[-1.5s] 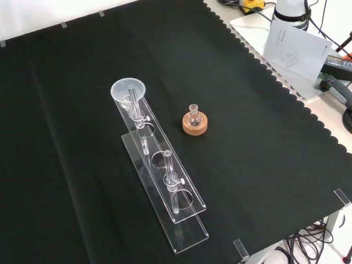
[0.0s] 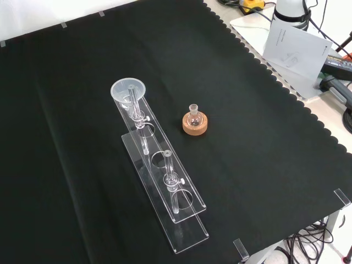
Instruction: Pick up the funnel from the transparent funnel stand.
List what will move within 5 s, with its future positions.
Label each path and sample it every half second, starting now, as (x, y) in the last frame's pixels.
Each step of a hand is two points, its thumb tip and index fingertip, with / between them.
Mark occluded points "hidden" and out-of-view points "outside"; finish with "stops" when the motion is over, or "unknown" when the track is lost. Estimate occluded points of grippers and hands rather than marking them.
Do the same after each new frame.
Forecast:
five-fingered robot hand: outside outside (149, 28)/(98, 15) (158, 47)/(102, 37) (161, 63)/(103, 59) (163, 80)/(104, 80) (160, 85)/(102, 86) (158, 89)/(101, 92) (156, 94)/(100, 97) (154, 97)/(101, 101) (153, 97)/(104, 100)

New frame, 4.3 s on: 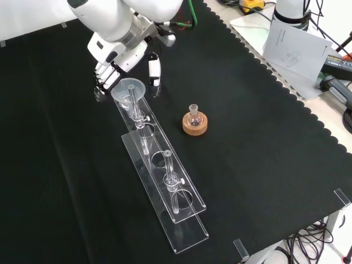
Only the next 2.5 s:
translucent plastic funnel: (128, 94) (128, 94) (130, 90) (131, 73) (143, 50) (150, 37)
five-fingered robot hand: (155, 96)/(100, 100) (154, 98)/(103, 102) (152, 95)/(105, 96) (154, 81)/(107, 76) (166, 59)/(119, 50) (174, 46)/(126, 34)

